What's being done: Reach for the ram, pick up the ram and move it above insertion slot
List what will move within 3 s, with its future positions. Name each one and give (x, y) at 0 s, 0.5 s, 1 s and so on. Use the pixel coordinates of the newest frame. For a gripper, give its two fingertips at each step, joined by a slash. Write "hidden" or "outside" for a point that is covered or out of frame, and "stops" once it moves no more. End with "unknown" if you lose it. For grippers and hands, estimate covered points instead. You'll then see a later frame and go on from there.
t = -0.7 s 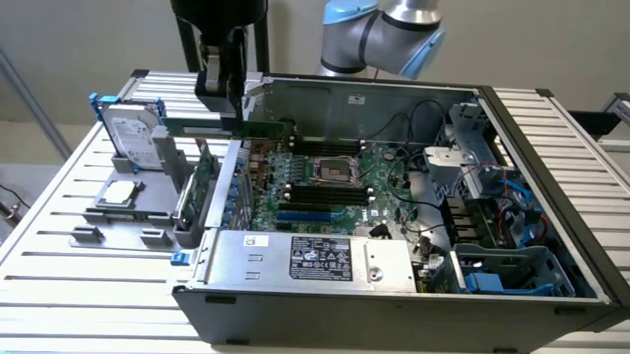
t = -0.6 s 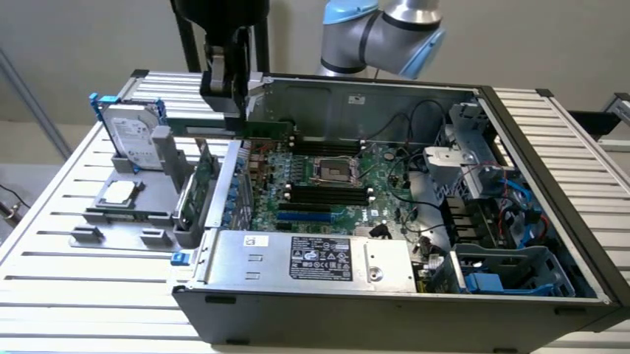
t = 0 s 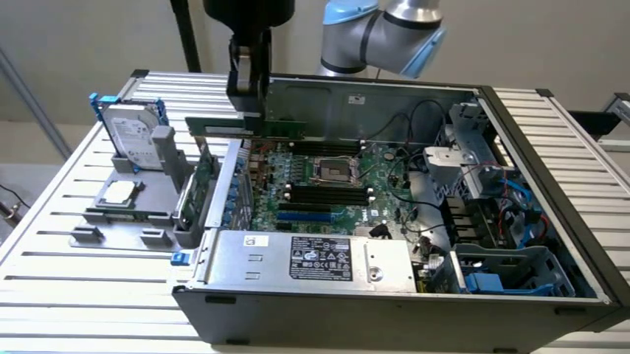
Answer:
green RAM stick: (245, 128) (262, 124) (278, 120) (293, 116) (308, 114) (320, 113) (329, 112)
gripper: (257, 120)/(257, 122) (273, 117)/(273, 119) (289, 113)/(289, 114) (304, 109)/(304, 110) (318, 106)/(318, 108) (331, 105)/(331, 106) (340, 105)/(341, 106)

